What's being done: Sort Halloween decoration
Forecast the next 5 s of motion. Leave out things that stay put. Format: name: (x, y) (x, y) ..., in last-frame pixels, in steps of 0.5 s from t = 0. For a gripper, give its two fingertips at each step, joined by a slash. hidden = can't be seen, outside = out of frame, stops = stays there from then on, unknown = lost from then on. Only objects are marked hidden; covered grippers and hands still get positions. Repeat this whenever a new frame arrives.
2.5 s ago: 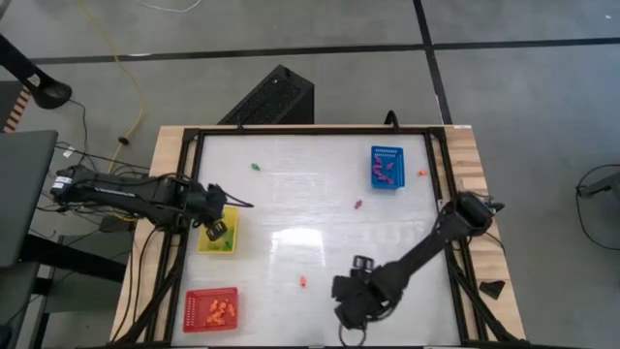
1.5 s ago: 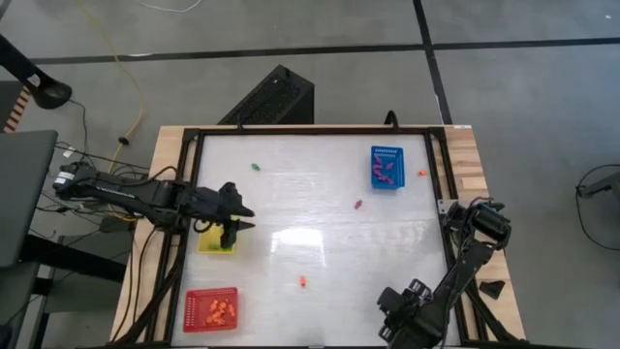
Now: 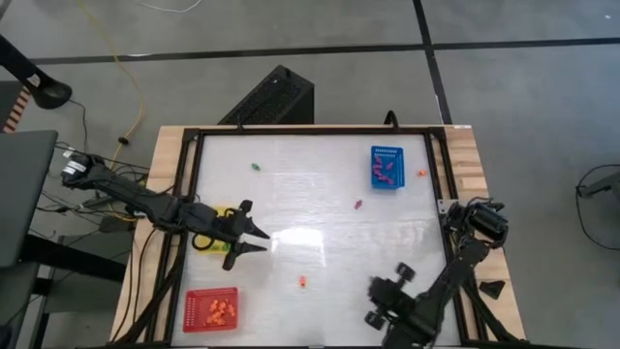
green Halloween trinket: hidden hidden (270, 258) (262, 247) (252, 234) hidden hidden hidden hidden hidden hidden
orange Halloween trinket: (302, 282) hidden hidden hidden hidden hidden hidden (302, 282) (300, 277) (297, 269) (295, 269)
robot's left gripper: (269, 238)/(267, 248) (273, 258)/(269, 267) (274, 255)/(271, 265) (274, 256)/(273, 259) (267, 249)/(267, 250) (229, 217)/(230, 218) (226, 217)/(229, 222) (246, 223)/(247, 232) (257, 232)/(257, 242) stops
robot's right gripper: (376, 280)/(376, 280) (297, 260)/(297, 260) (275, 259)/(275, 258) (273, 258)/(273, 257) (279, 247)/(281, 239) (288, 259)/(291, 244) (288, 265)/(290, 249) (301, 287)/(305, 272) (298, 287)/(303, 273) (298, 280)/(305, 267) (302, 275)/(305, 271)

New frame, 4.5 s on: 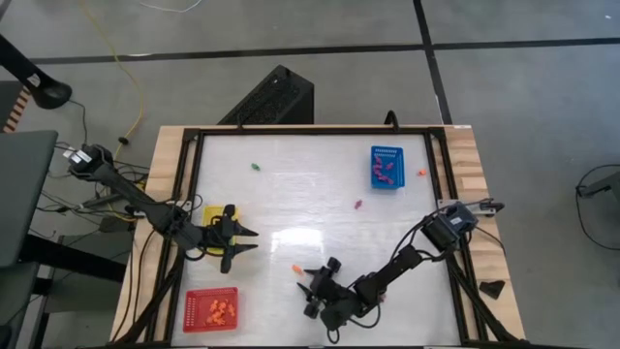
orange Halloween trinket: (297, 269) (295, 269) (295, 269) (295, 269) (294, 268) (267, 288) (224, 309) stops
robot's right gripper: (298, 280)/(305, 267) (302, 275)/(305, 271) (300, 278)/(304, 269) (290, 272)/(299, 256) (294, 266)/(296, 264) (270, 280)/(271, 278) (221, 311)/(221, 309) (218, 310)/(218, 297) (291, 298)/(292, 281) (368, 311)/(377, 297) (377, 303)/(389, 294)

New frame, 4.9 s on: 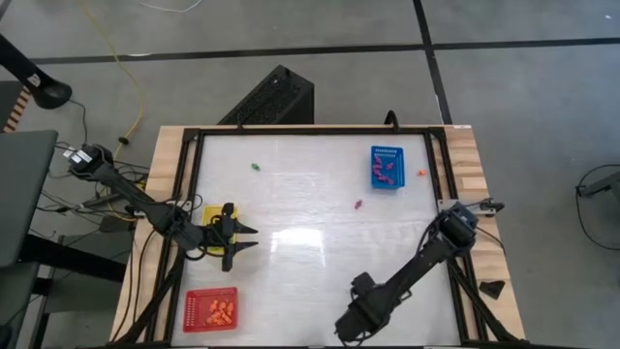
robot's left gripper: (258, 232)/(258, 242) (258, 233)/(258, 242) (258, 232)/(258, 242) (258, 232)/(258, 242) (258, 232)/(258, 242) (258, 232)/(258, 242) (257, 225)/(258, 234) (256, 225)/(257, 235) (256, 222)/(258, 231) (258, 214)/(260, 223) (262, 214)/(263, 223)
robot's right gripper: (377, 305)/(390, 297) (377, 300)/(389, 292) (375, 299)/(388, 292) (378, 297)/(391, 291) (382, 295)/(388, 292) (353, 289)/(353, 288) (279, 257)/(279, 257) (345, 197)/(345, 196) (388, 162)/(390, 161) (371, 184)/(381, 176) (399, 175)/(409, 170)

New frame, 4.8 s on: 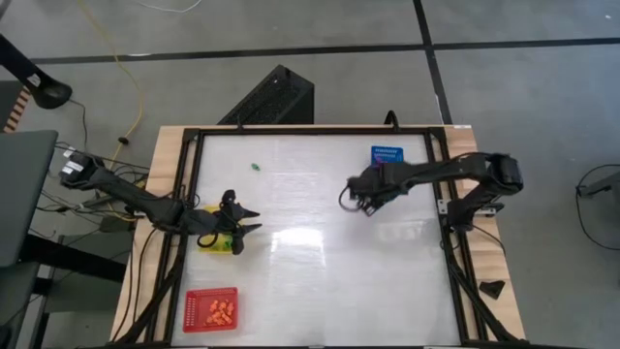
orange Halloween trinket: hidden hidden (421, 173) (421, 173) hidden hidden (277, 225) (239, 274) (222, 302) stops
robot's left gripper: (261, 215)/(263, 224) (263, 214)/(263, 223) (263, 214)/(264, 223) (263, 215)/(264, 224) (263, 215)/(264, 224) (263, 215)/(264, 224) (262, 213)/(263, 222) (258, 213)/(259, 222) (256, 215)/(257, 224) (256, 213)/(257, 222) (250, 165)/(255, 172)
robot's right gripper: (380, 195)/(388, 187) (416, 164)/(427, 161) (419, 172)/(430, 172) (419, 173)/(428, 174) (419, 166)/(421, 166) (404, 161)/(407, 161) (302, 196)/(303, 194) (234, 288)/(234, 286) (221, 296)/(221, 293) (226, 311)/(223, 296) (309, 276)/(304, 265)

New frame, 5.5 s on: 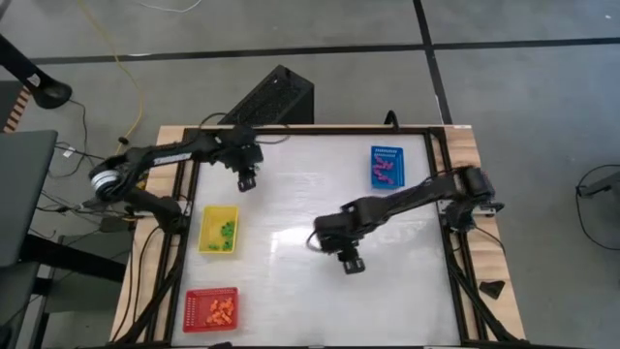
robot's left gripper: (256, 165)/(258, 172) (260, 162)/(257, 169) (260, 163)/(258, 170) (258, 169)/(258, 170) (260, 171)/(260, 171) (258, 165)/(260, 168) (254, 166)/(263, 172) (259, 167)/(263, 169) (256, 177)/(257, 178) (234, 210)/(235, 212) (225, 222)/(229, 228)
robot's right gripper: (339, 261)/(336, 252) (353, 253)/(350, 244) (358, 252)/(355, 243) (359, 255)/(357, 246) (357, 256)/(355, 247) (355, 252)/(352, 243) (355, 252)/(352, 243) (354, 251)/(352, 243) (354, 251)/(352, 243) (350, 241)/(348, 232) (352, 205)/(356, 199)

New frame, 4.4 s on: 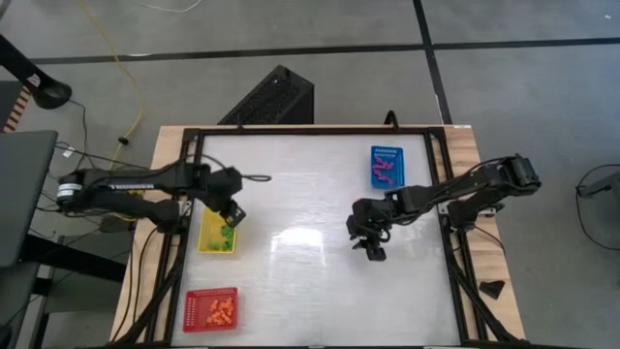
robot's left gripper: (237, 208)/(238, 209) (225, 221)/(229, 227) (235, 212)/(239, 219) (273, 214)/(273, 224) (280, 203)/(279, 214) (256, 196)/(256, 208) (246, 195)/(247, 205) (250, 209)/(249, 219) (250, 208)/(250, 217) (248, 201)/(248, 211) (247, 200)/(247, 211)
robot's right gripper: (352, 248)/(350, 240) (348, 208)/(352, 202) (358, 205)/(365, 200) (352, 200)/(359, 196) (350, 203)/(356, 200) (348, 207)/(349, 206) (371, 175)/(373, 174) (386, 162)/(390, 161) (379, 167)/(391, 162) (364, 205)/(370, 194) (377, 206)/(378, 195)

